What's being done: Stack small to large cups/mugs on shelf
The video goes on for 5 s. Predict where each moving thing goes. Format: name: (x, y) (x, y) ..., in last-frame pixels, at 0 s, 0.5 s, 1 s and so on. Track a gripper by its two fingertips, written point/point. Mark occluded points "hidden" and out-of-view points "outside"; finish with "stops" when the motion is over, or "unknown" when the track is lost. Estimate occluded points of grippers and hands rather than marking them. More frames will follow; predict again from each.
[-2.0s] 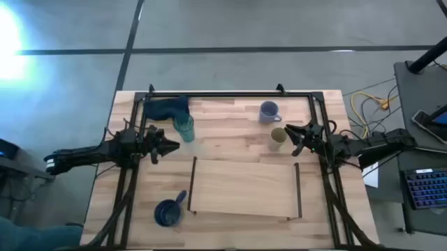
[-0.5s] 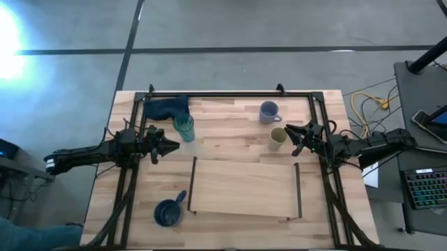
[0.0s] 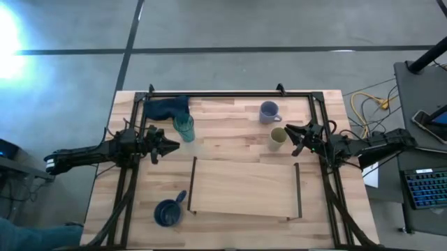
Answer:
robot's left gripper: (180, 146)/(180, 148) (180, 146)/(180, 148) (180, 146)/(180, 148) (175, 129)/(175, 131) (161, 115)/(160, 118) (172, 114)/(173, 116) (182, 113)/(184, 115) (175, 88)/(177, 91) (174, 98)/(176, 101) (174, 103)/(176, 106) (177, 110)/(180, 114)
robot's right gripper: (284, 127)/(286, 125) (284, 127)/(286, 125) (284, 127)/(286, 125) (286, 125)/(287, 123) (293, 117)/(294, 115) stops

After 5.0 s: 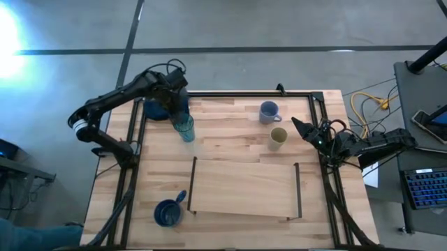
teal plastic tumbler: (184, 128) (184, 128) (182, 126) (177, 119) (186, 133) (202, 157) (203, 168) (205, 175) (199, 175) (198, 177) (200, 179)
robot's left gripper: (177, 110)/(180, 114) (181, 112)/(184, 116) (182, 115)/(182, 115) (171, 108)/(171, 108) (174, 117)/(174, 117) (198, 146)/(198, 146) (197, 157)/(197, 157) (203, 165)/(203, 165) (196, 161)/(196, 162) (195, 163)/(195, 163) (196, 166)/(196, 166)
robot's right gripper: (292, 118)/(292, 117) (292, 118)/(291, 117) (292, 118)/(291, 117) (292, 118)/(291, 117) (292, 118)/(291, 118) (290, 120)/(290, 119) (288, 123)/(287, 123) (285, 130)/(283, 130) (291, 131)/(287, 130) (270, 144)/(270, 143) (243, 168)/(243, 168)

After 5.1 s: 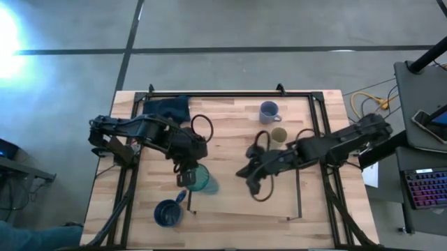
robot's left gripper: (198, 166)/(198, 166) (199, 170)/(199, 170) (201, 170)/(201, 170) (202, 171)/(202, 171) (202, 169)/(203, 175) (201, 169)/(201, 175) (199, 166)/(199, 172) (197, 161)/(198, 167) (197, 154)/(197, 160) (189, 143)/(190, 149) (182, 139)/(183, 144)
robot's right gripper: (235, 175)/(235, 175) (220, 189)/(220, 189) (219, 190)/(219, 190) (220, 190)/(220, 190) (218, 189)/(218, 189) (216, 187)/(216, 187) (215, 185)/(215, 185) (217, 184)/(217, 184) (252, 141)/(252, 141) (282, 125)/(287, 123) (285, 133)/(290, 131)

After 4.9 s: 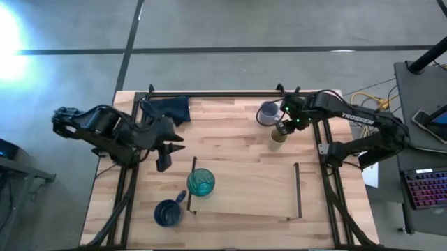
cream cup: (277, 139) (277, 139) (277, 139) (278, 141) (275, 137) (275, 131) (264, 155) (254, 169) (245, 181) (237, 189) (234, 188)
robot's left gripper: (184, 140)/(185, 146) (179, 134)/(181, 139) (178, 132)/(180, 137) (178, 132)/(180, 136) (178, 132)/(180, 136) (178, 132)/(180, 136) (179, 135)/(181, 139) (178, 138)/(180, 143) (176, 138)/(178, 143) (180, 140)/(181, 145) (181, 140)/(182, 145)
robot's right gripper: (285, 130)/(291, 128) (281, 135)/(286, 133) (283, 134)/(284, 134) (286, 136)/(286, 136) (281, 132)/(281, 132) (285, 123)/(285, 123) (268, 146)/(268, 146) (247, 159)/(247, 159) (244, 179)/(244, 179) (238, 178)/(238, 178) (234, 178)/(234, 178)

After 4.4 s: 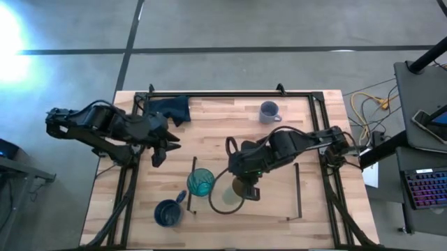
cream cup: (237, 190) (234, 188) (231, 187) (228, 186) (227, 187) stops
robot's right gripper: (238, 178)/(238, 178) (234, 179)/(234, 179) (233, 175)/(233, 175) (230, 178)/(230, 174) (226, 178)/(226, 175) (224, 173)/(224, 169) (249, 168)/(249, 167) (242, 189)/(242, 189) (238, 190)/(238, 190) (254, 149)/(254, 149) (268, 118)/(270, 116)

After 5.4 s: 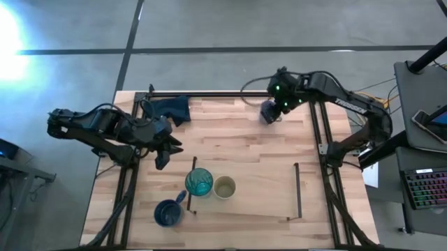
lavender mug: (269, 113) (269, 113) (269, 113) (269, 113) (269, 113) (269, 113) (268, 114) (270, 115) (268, 132) (263, 159) (259, 181)
robot's right gripper: (266, 113)/(271, 110) (270, 96)/(275, 94) (273, 104)/(278, 101) (274, 107)/(280, 104) (271, 107)/(277, 105) (273, 110)/(276, 109) (273, 110)/(273, 110) (273, 109)/(274, 109) (279, 115)/(279, 114) (277, 149)/(277, 149) (260, 171)/(260, 171)

